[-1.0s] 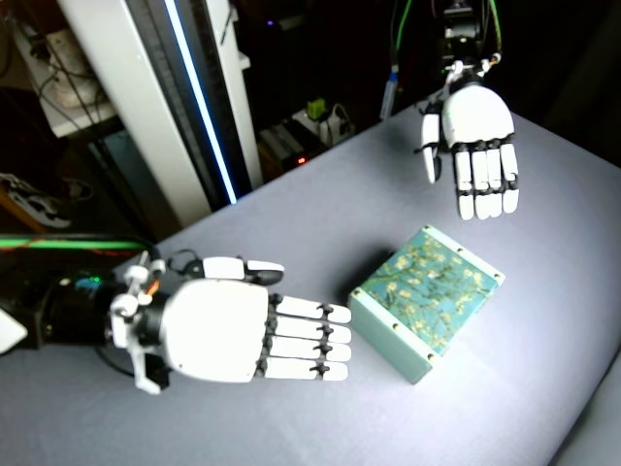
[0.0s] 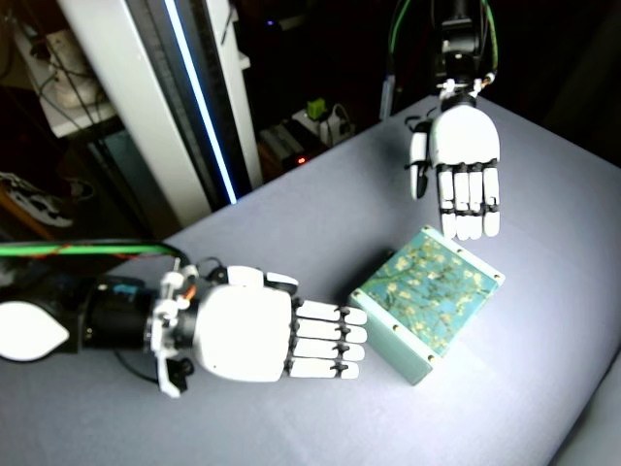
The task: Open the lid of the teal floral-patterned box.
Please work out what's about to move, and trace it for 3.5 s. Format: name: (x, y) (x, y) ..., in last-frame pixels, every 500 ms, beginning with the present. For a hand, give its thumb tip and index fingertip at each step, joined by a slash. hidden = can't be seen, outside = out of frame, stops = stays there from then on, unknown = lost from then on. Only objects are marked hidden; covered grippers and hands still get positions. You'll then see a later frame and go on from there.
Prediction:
teal floral-patterned box: (425, 302) (426, 304) (426, 304) (435, 305) (443, 306) (451, 308) (456, 311) (460, 315)
left robot hand: (296, 285)/(365, 317) (296, 283)/(363, 318) (296, 283)/(362, 317) (308, 276)/(379, 320) (320, 269)/(397, 323) (334, 267)/(415, 329) (356, 287)/(441, 350) (373, 303)/(461, 367)
right robot hand: (416, 197)/(449, 237) (419, 199)/(452, 239) (415, 200)/(445, 240) (423, 201)/(467, 238) (431, 201)/(488, 237) (443, 204)/(510, 237) (468, 212)/(540, 245) (488, 219)/(564, 250)

